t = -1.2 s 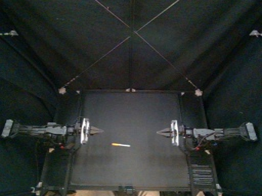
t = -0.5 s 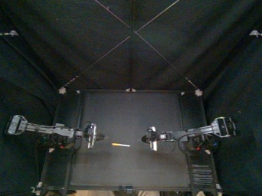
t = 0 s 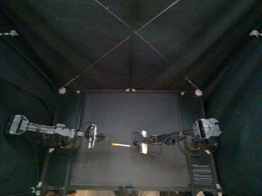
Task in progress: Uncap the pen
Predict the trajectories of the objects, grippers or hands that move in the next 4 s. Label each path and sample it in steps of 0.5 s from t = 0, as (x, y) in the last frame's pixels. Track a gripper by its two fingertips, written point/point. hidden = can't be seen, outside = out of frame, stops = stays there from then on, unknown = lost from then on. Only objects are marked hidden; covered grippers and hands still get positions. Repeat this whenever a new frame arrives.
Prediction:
white pen body: (122, 145) (122, 146) (122, 146) (121, 145) (120, 137) (119, 136) (118, 135) (119, 134) (124, 133)
orange pen cap: (116, 144) (116, 144) (116, 146) (115, 146) (114, 137) (112, 135) (111, 134) (111, 134) (110, 133)
left gripper: (110, 138)/(110, 140) (109, 137)/(109, 141) (109, 136)/(109, 142) (110, 136)/(109, 141) (113, 135)/(112, 141) (112, 134)/(112, 139) (111, 132)/(111, 137) (112, 133)/(112, 135) (111, 132)/(111, 134)
right gripper: (132, 142)/(132, 146) (127, 144)/(127, 148) (125, 146)/(125, 148) (125, 144)/(125, 146) (126, 136)/(126, 138) (125, 135)/(125, 137) (125, 134)/(125, 136) (125, 133)/(125, 135) (130, 133)/(130, 135)

